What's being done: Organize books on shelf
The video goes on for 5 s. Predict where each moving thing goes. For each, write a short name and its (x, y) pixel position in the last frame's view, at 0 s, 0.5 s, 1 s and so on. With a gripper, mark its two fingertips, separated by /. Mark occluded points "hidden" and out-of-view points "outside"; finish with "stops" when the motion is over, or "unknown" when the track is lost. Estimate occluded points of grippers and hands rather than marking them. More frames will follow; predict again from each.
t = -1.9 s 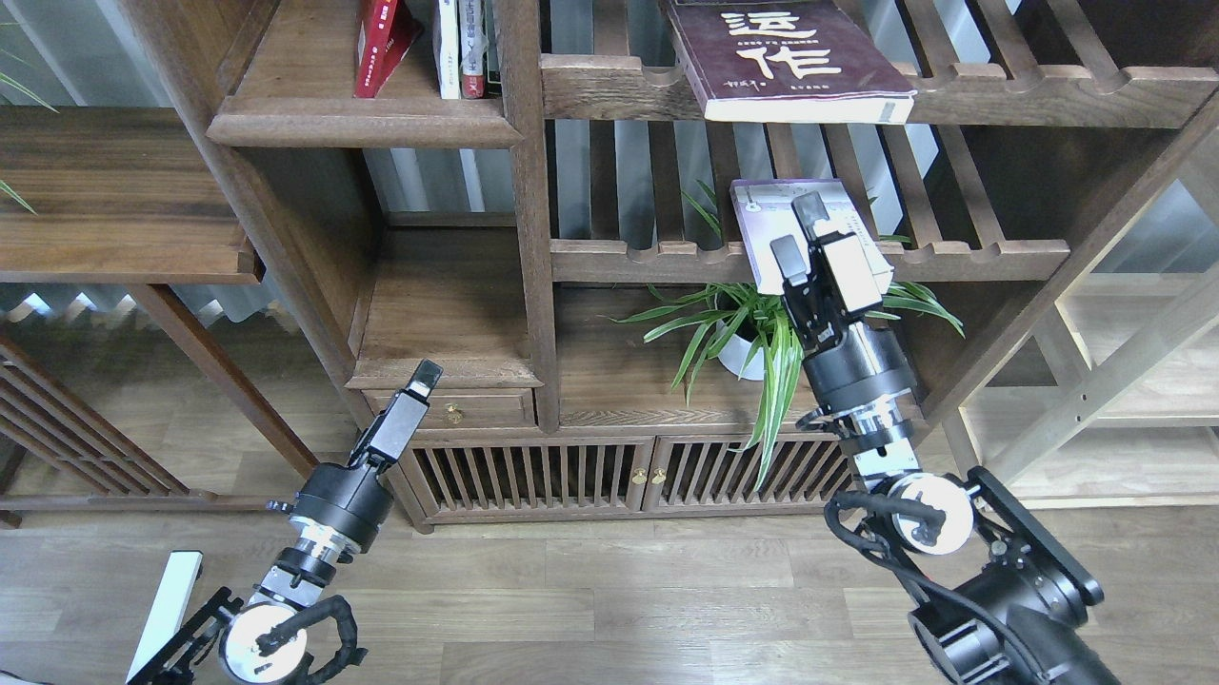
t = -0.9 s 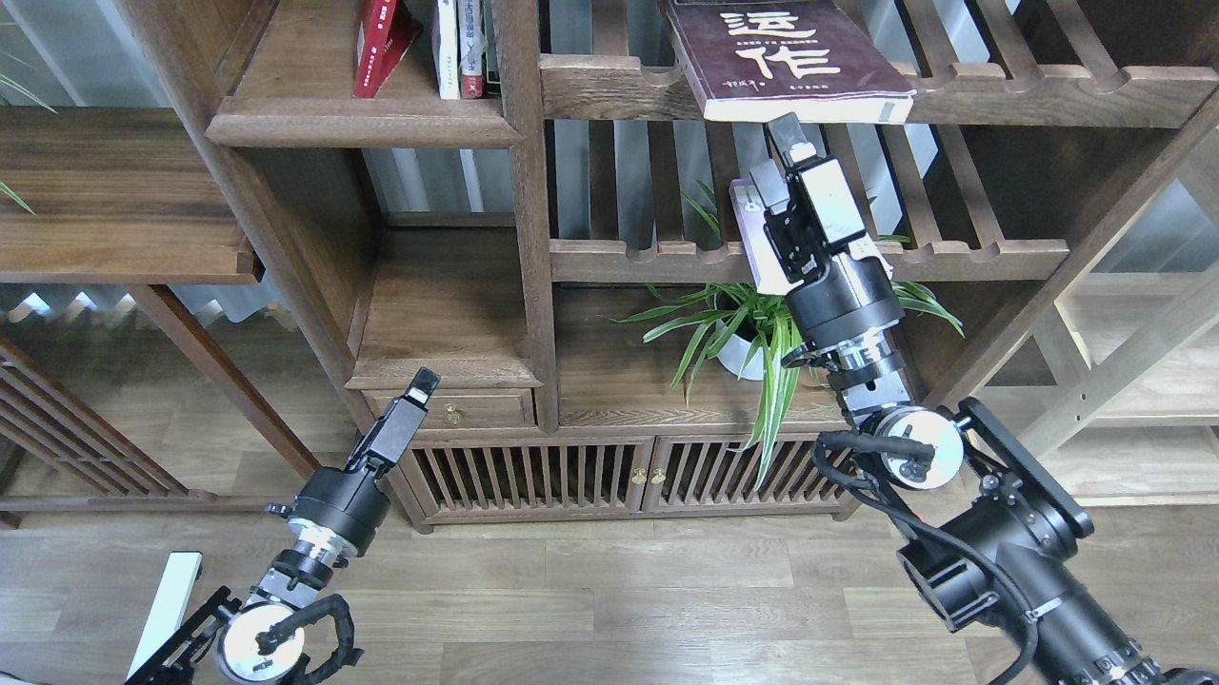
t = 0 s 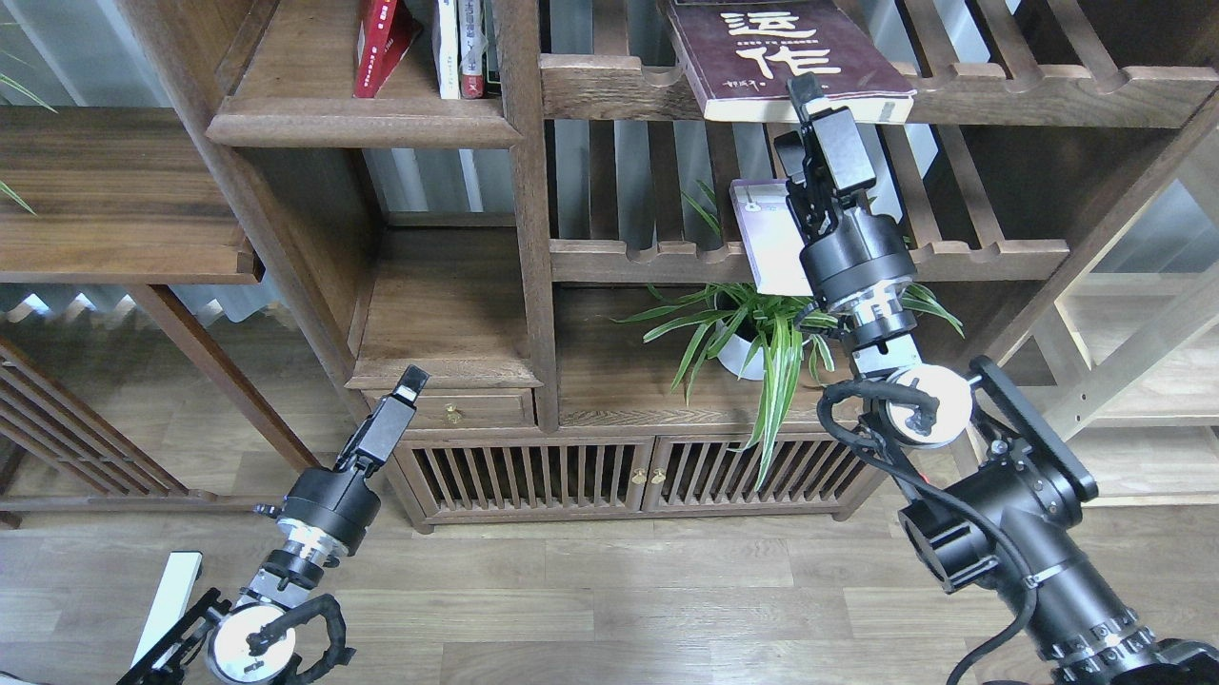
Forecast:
maroon book with white Chinese characters: (785, 44) (785, 44) (785, 44) (792, 46) (806, 65) (816, 117) (804, 223) (739, 302) (674, 362) (631, 388) (625, 390)
robot's left gripper: (379, 364)/(450, 409) (381, 362)/(452, 409) (377, 363)/(448, 408) (375, 363)/(446, 409) (374, 359)/(445, 405) (392, 342)/(463, 389) (442, 333)/(508, 386) (469, 347)/(531, 403) (511, 360)/(572, 415) (559, 383)/(607, 432) (586, 400)/(599, 413)
robot's right gripper: (837, 101)/(742, 136) (847, 68)/(749, 103) (823, 82)/(757, 106) (812, 79)/(783, 88) (827, 108)/(800, 115) (845, 135)/(816, 141) (818, 284)/(792, 290) (764, 327)/(740, 334) (696, 387)/(674, 397) (656, 410)/(634, 423) (654, 410)/(632, 423)

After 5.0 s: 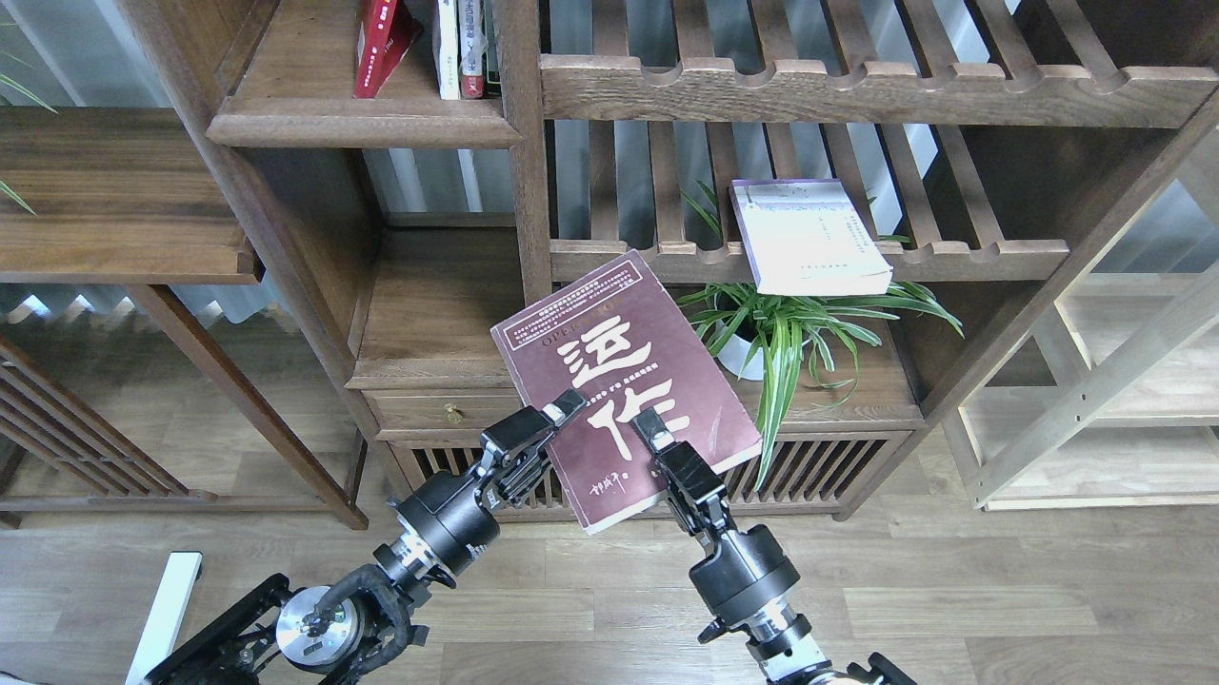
maroon book with white Chinese characters: (625, 390) (598, 389) (512, 334) (388, 297) (264, 263) (188, 154) (209, 81) (219, 47) (234, 20) (279, 6) (304, 6)
robot's left gripper: (586, 400)/(599, 413) (573, 407)/(574, 408) (503, 354)/(503, 354) (386, 330)/(386, 330) (262, 297)/(262, 297) (184, 185)/(184, 185) (181, 93)/(181, 93) (150, 11)/(150, 11) outside outside outside
robot's right gripper: (653, 410)/(632, 423) (660, 412)/(629, 429) (822, 376)/(759, 394) (830, 375)/(766, 393) (825, 371)/(761, 388) (823, 374)/(759, 391) (811, 377)/(748, 396) stops

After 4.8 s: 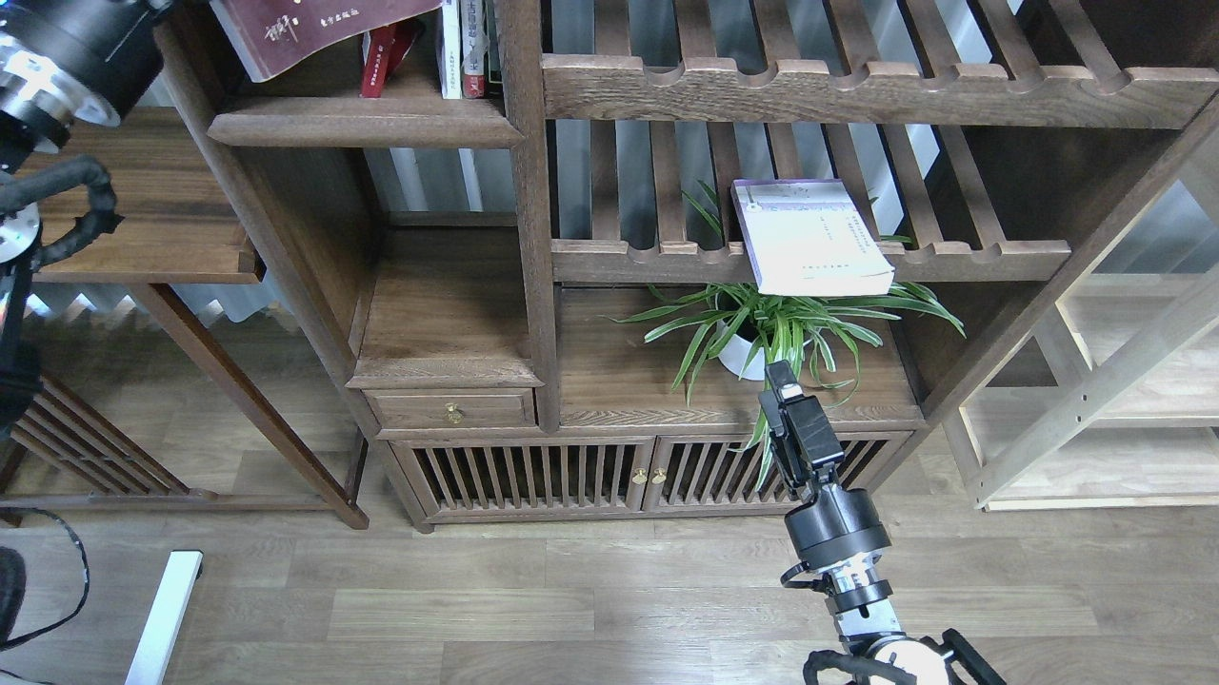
maroon book with white Chinese characters: (305, 4) (302, 9) (237, 26) (247, 27) (278, 15) (314, 19) (316, 19) (321, 14) (330, 19) (326, 29) (322, 34)
robot's right gripper: (804, 371)/(740, 390) (815, 386)/(752, 405) (805, 392)/(744, 411) (805, 396)/(743, 415) (815, 416)/(753, 434) (825, 454)/(764, 471) (850, 504)/(789, 520) (867, 549)/(806, 565) (874, 563)/(813, 578) stops

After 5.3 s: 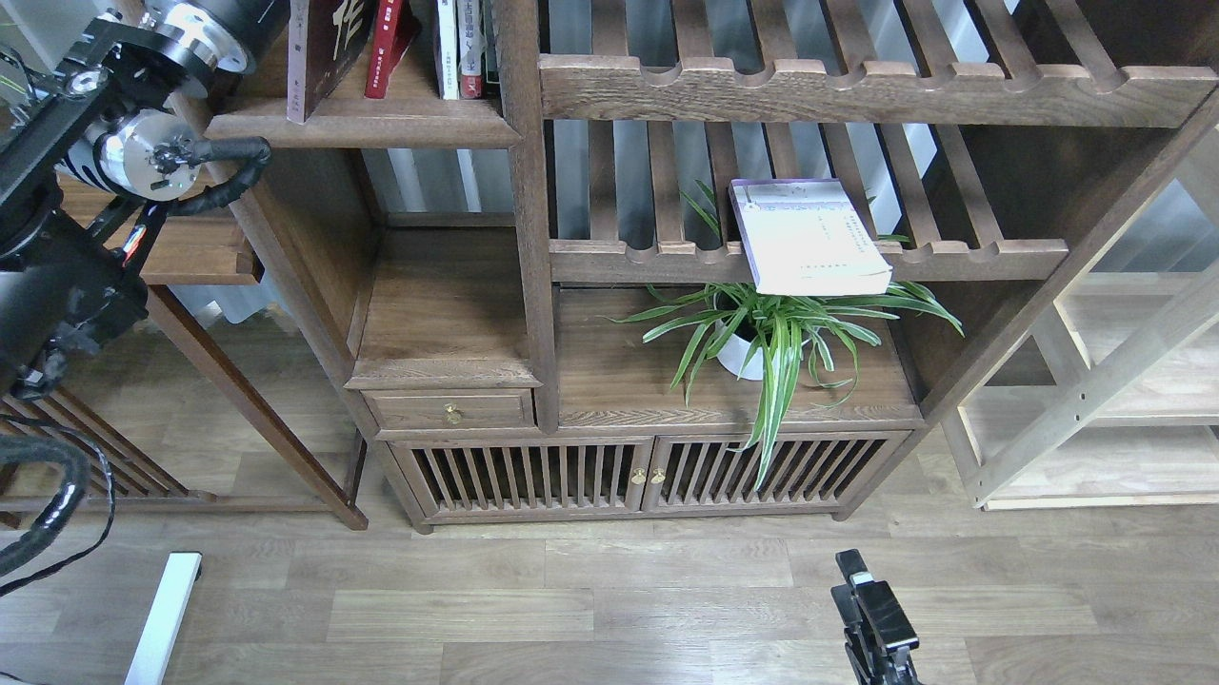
robot's left gripper: outside outside outside outside outside outside (293, 152)/(386, 225) (337, 355)/(409, 413) (332, 359)/(406, 415) (328, 354)/(403, 410) (318, 351)/(394, 407)
robot's right gripper: (876, 569)/(814, 584) (875, 569)/(814, 584) (875, 566)/(813, 581) (881, 523)/(805, 540) (852, 441)/(769, 459) (839, 324)/(751, 344) (834, 287)/(745, 309) (826, 306)/(746, 326) (847, 292)/(770, 309) (862, 286)/(786, 303) (851, 266)/(786, 282)

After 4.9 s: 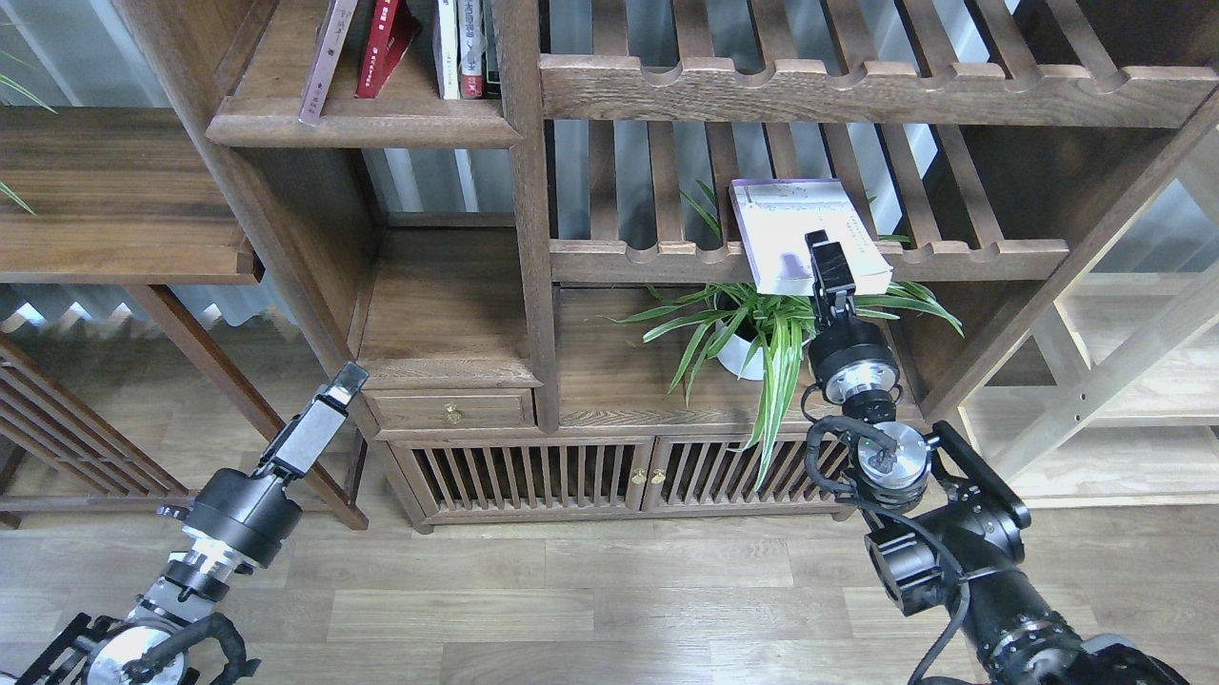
white and lavender book: (810, 236) (810, 234) (799, 222) (785, 219) (761, 286) (699, 339) (609, 390) (570, 417) (559, 424) (536, 407) (461, 371)
robot's left gripper: (319, 352)/(395, 407) (305, 347)/(382, 401) (300, 346)/(378, 400) (303, 346)/(380, 400) (343, 346)/(418, 398) (431, 407)/(497, 464) (466, 403)/(533, 455) (505, 405)/(564, 452) (546, 424)/(564, 439) (543, 426)/(545, 427) (458, 389)/(458, 389)
robot's right gripper: (855, 266)/(784, 283) (827, 263)/(797, 271) (826, 263)/(805, 268) (817, 261)/(794, 265) (798, 331)/(776, 334) (729, 391)/(707, 398) (664, 425)/(642, 434) (625, 452)/(603, 464) (621, 455)/(598, 468) (625, 453)/(598, 467) (764, 439)/(714, 455)

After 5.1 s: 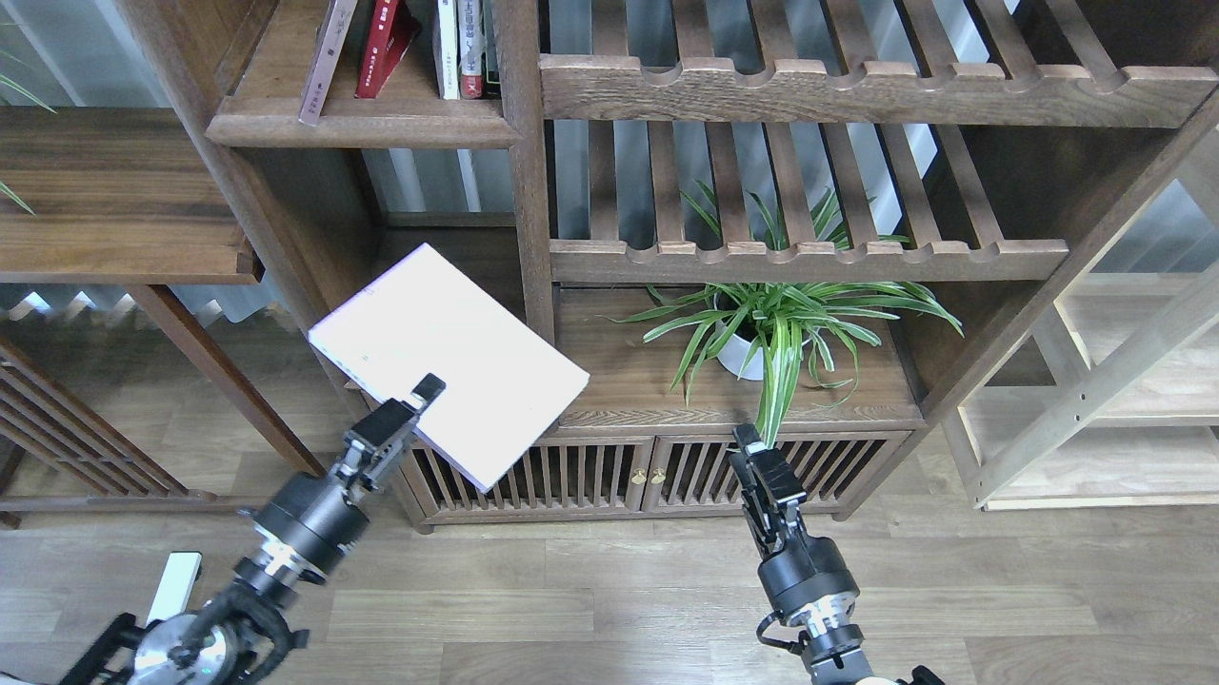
white and lavender book: (450, 365) (311, 276) (208, 206) (189, 112) (177, 56) (219, 29) (241, 20) (244, 17) (201, 20) (190, 23) (183, 23)
robot's left gripper: (442, 380)/(442, 380) (336, 315)/(336, 315) (228, 260)/(228, 260) (218, 144)/(218, 144) (189, 92)/(189, 92) (227, 34)/(229, 35) (204, 5)/(205, 6) outside (161, 3)/(161, 3) outside outside
robot's right gripper: (771, 440)/(720, 455) (801, 431)/(746, 443) (795, 432)/(740, 445) (795, 447)/(740, 461) (796, 448)/(741, 462) (810, 471)/(754, 483) (810, 476)/(755, 488) (812, 495)/(756, 508) stops

